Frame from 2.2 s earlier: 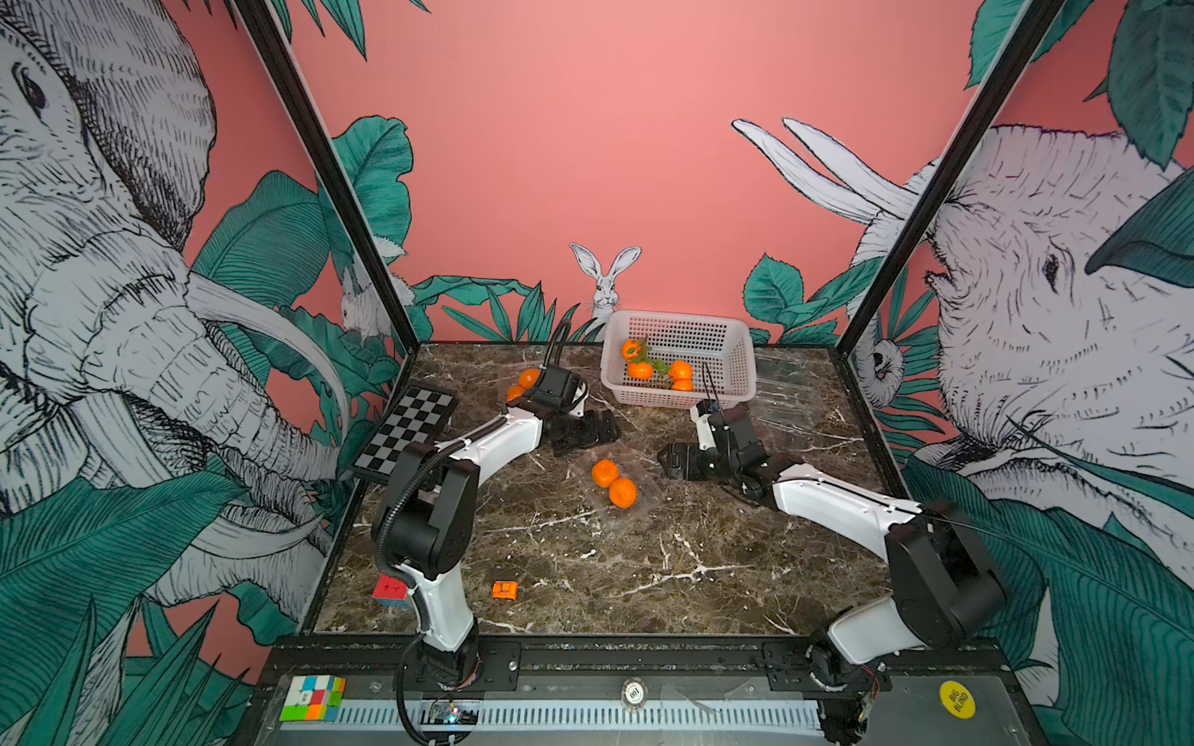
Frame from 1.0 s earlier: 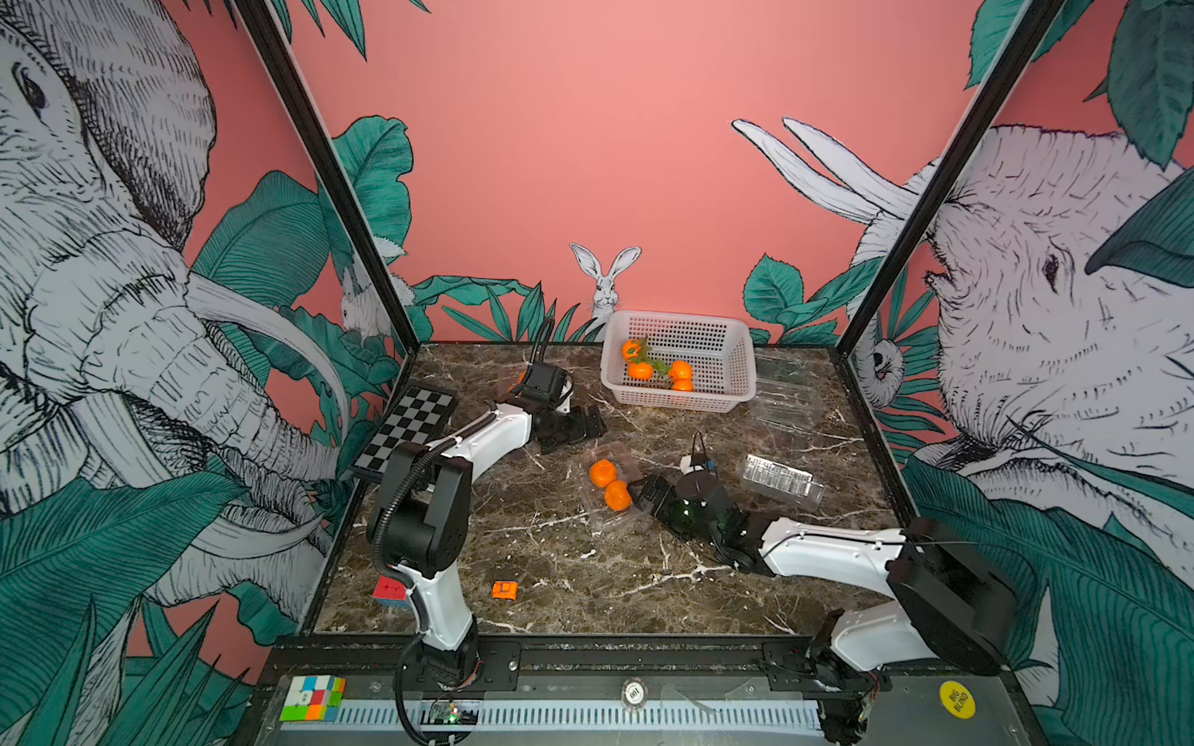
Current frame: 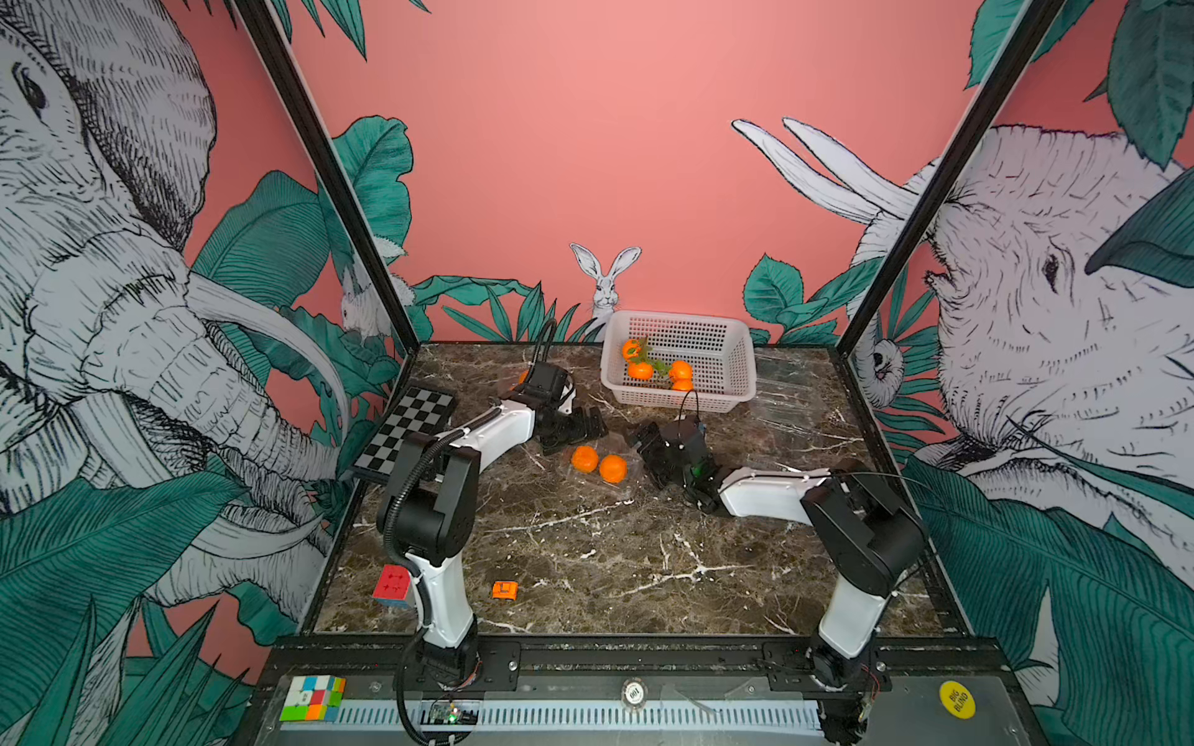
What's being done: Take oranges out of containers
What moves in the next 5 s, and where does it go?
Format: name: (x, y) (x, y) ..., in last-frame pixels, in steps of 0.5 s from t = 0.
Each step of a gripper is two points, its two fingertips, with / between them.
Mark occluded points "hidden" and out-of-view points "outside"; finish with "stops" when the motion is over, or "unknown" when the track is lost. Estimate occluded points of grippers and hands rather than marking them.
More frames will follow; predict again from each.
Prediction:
robot's right gripper: (622, 428)/(642, 459) (641, 436)/(666, 461) (635, 440)/(657, 460) (633, 435)/(651, 456) (633, 430)/(647, 455) (637, 433)/(651, 458) stops

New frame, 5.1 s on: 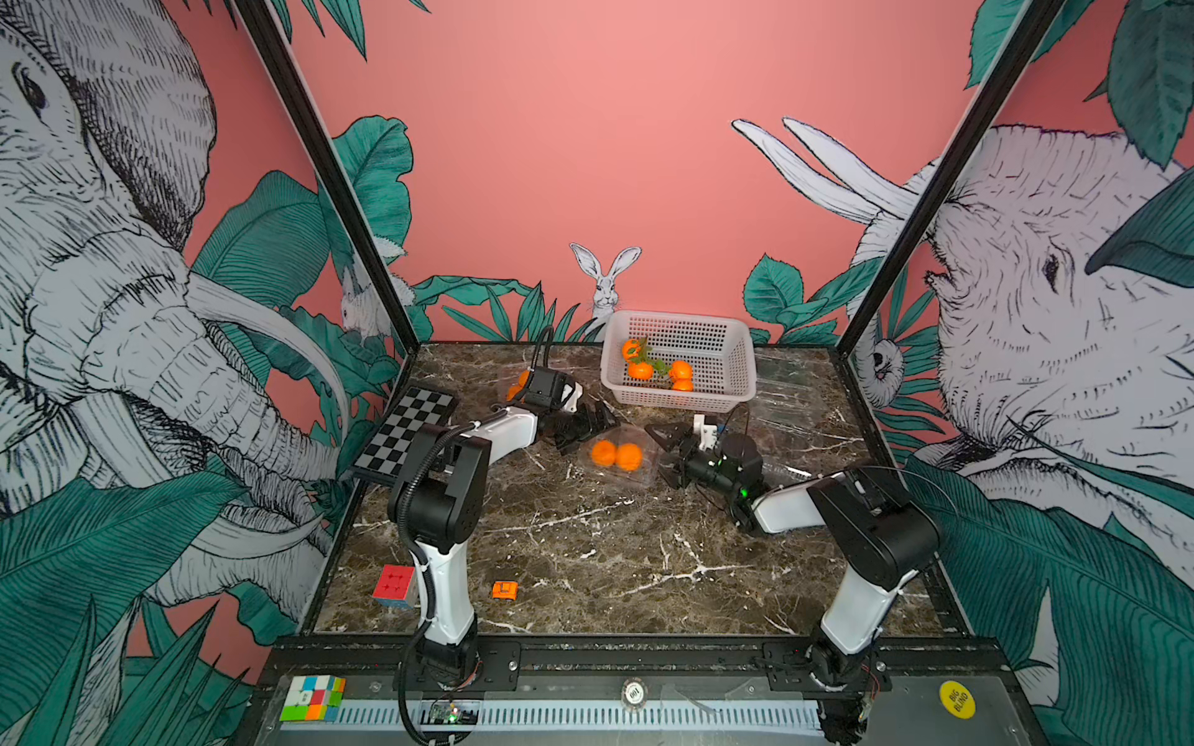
clear clamshell container with two oranges: (618, 453) (623, 456) (626, 457) (625, 457) (622, 457) (623, 457) (626, 457) (643, 457) (657, 451) (671, 444) (680, 441)
robot's left gripper: (590, 442)/(620, 424) (595, 443)/(624, 425) (599, 440)/(627, 421) (602, 442)/(629, 421) (606, 441)/(630, 419) (607, 440)/(630, 418) (606, 441)/(629, 418) (599, 443)/(620, 421) (609, 437)/(636, 426) (606, 444)/(636, 435) (628, 411)/(664, 405)
robot's right gripper: (645, 428)/(649, 457) (643, 428)/(647, 455) (639, 439)/(643, 462) (638, 434)/(639, 452) (628, 431)/(629, 449) (629, 427)/(629, 444) (631, 425)/(631, 442) (644, 434)/(650, 452) (641, 448)/(653, 462) (647, 461)/(662, 473) (648, 474)/(671, 485)

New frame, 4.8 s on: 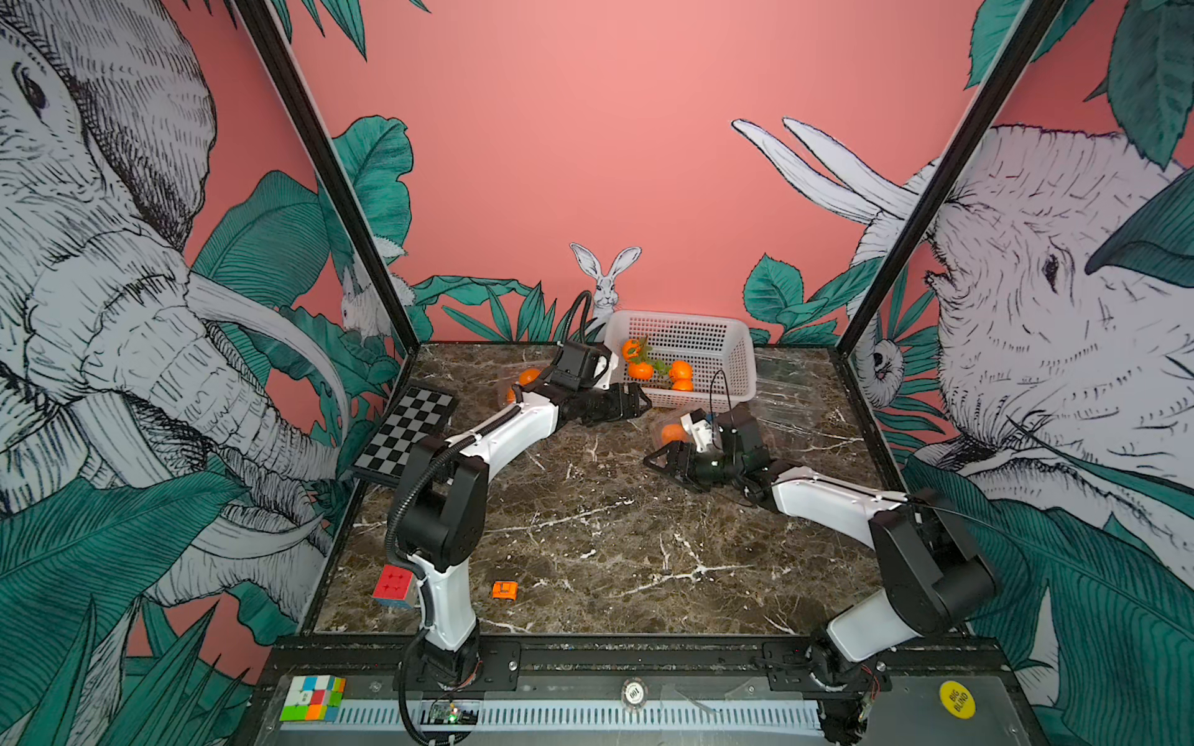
clear clamshell container with two oranges: (679, 440) (681, 443) (683, 446) (702, 451) (711, 455) (726, 459) (741, 462) (749, 466) (747, 470) (683, 467) (637, 468)
robot's left gripper: (618, 412)/(652, 405) (643, 427)/(679, 423) (657, 432)/(693, 433) (653, 447)/(690, 448) (652, 450)/(688, 451) (651, 449)/(688, 450) (630, 458)/(667, 454) (624, 448)/(659, 438) (630, 455)/(665, 446) (598, 457)/(632, 445) (565, 430)/(600, 415)
robot's right gripper: (644, 462)/(662, 474) (654, 494)/(684, 502) (654, 493)/(679, 503) (672, 486)/(690, 503) (681, 489)/(699, 510) (689, 502)/(708, 527) (669, 498)/(688, 520) (725, 437)/(753, 458) (752, 460)/(792, 482) (671, 441)/(709, 443) (674, 450)/(712, 455)

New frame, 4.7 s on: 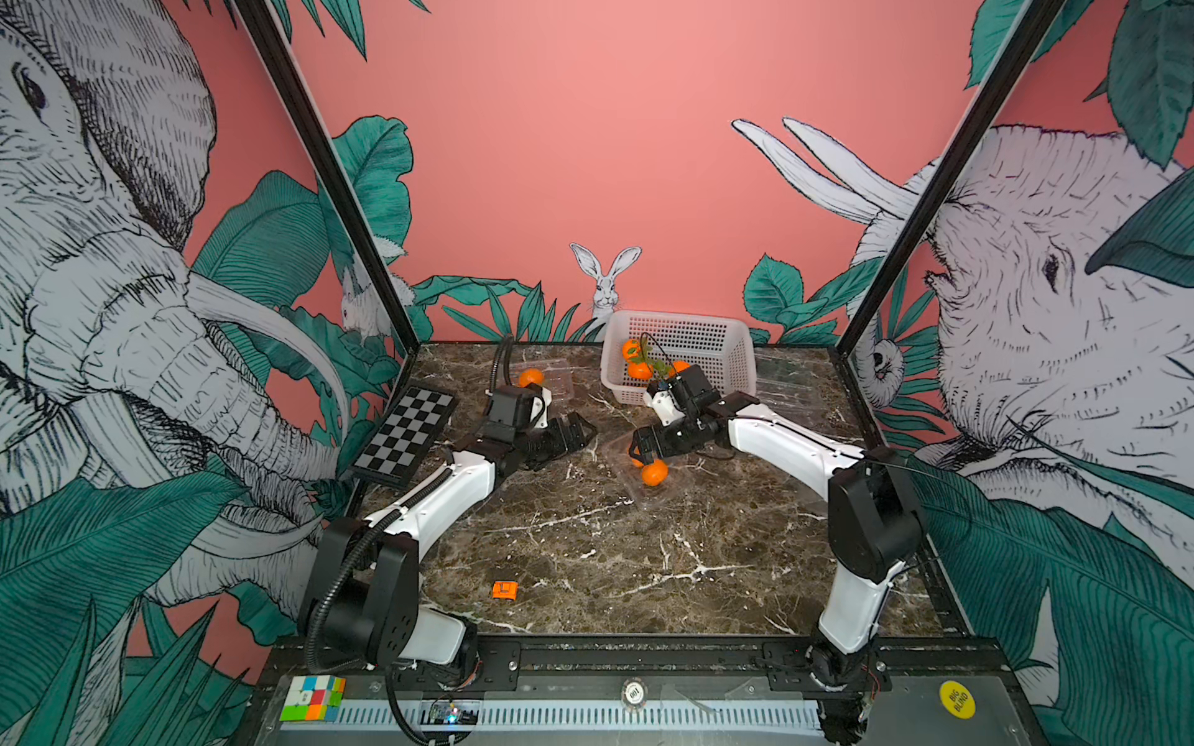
robot's left gripper: (564, 449)/(597, 432) (574, 421)/(609, 409) (605, 441)/(637, 432) (604, 461)/(632, 445) (576, 448)/(610, 433) (612, 458)/(644, 445) stops
robot's right gripper: (633, 452)/(670, 443) (669, 474)/(706, 485) (641, 467)/(675, 481) (645, 418)/(677, 434) (675, 470)/(710, 487) (647, 445)/(678, 463) (662, 452)/(691, 472) (647, 446)/(671, 467) stops

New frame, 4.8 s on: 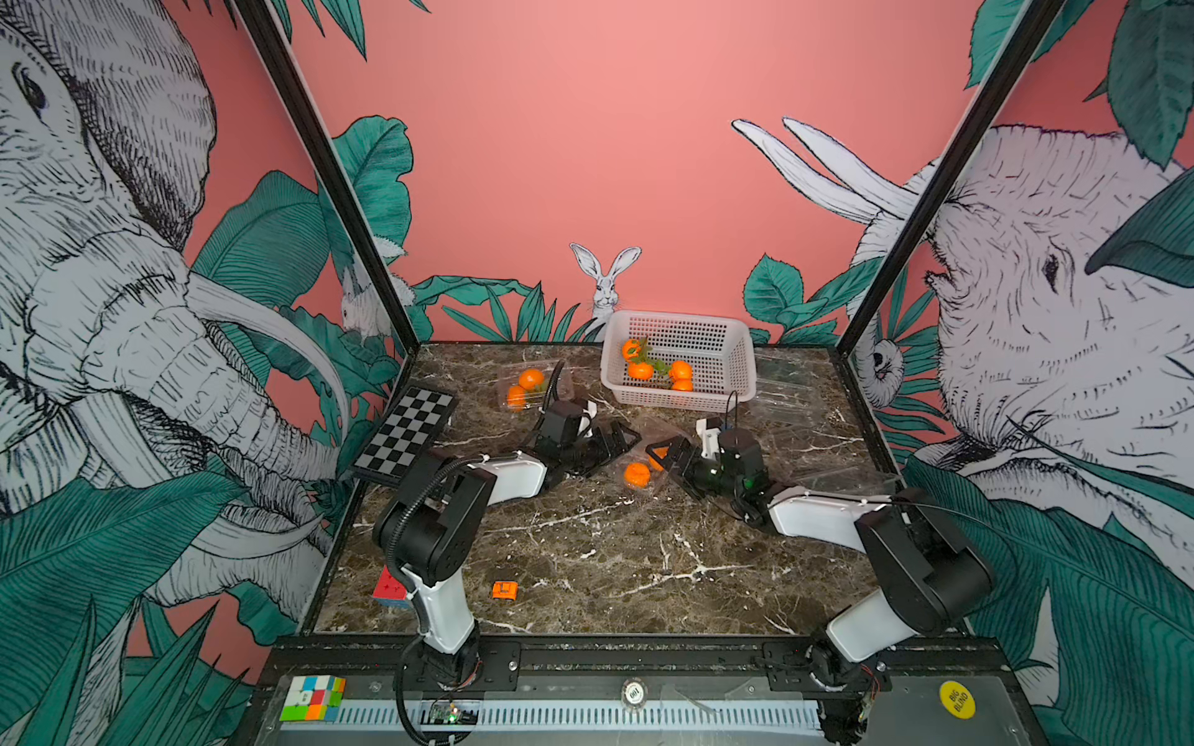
robot's left gripper: (614, 456)/(641, 438) (615, 459)/(641, 440) (615, 459)/(641, 441) (618, 460)/(644, 441) (623, 460)/(647, 439) (619, 467)/(641, 444) (618, 468)/(639, 443) (590, 476)/(611, 451) (593, 502)/(609, 478) (600, 497)/(613, 473) (605, 496)/(616, 472)

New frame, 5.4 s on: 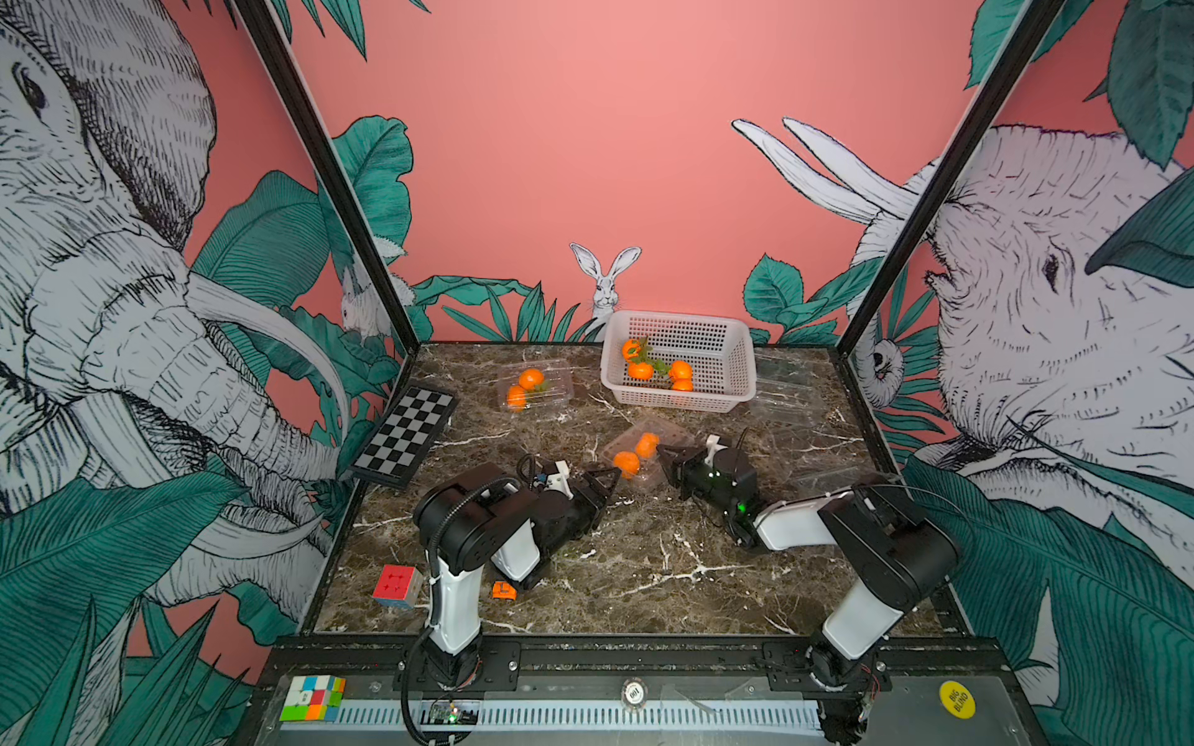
clear clamshell container with two oranges: (636, 449) (636, 451) (636, 451) (638, 451) (640, 451) (639, 451) (639, 451) (635, 446) (612, 457) (619, 461) (623, 463)
robot's right gripper: (657, 447)/(657, 453) (656, 446)/(656, 452) (655, 447)/(655, 453) (654, 448)/(654, 453) (655, 450)/(655, 455) (654, 451)/(654, 457) (650, 453)/(650, 459) (638, 454)/(638, 459) (616, 457)/(616, 463) (615, 451)/(616, 462) (619, 412)/(624, 433)

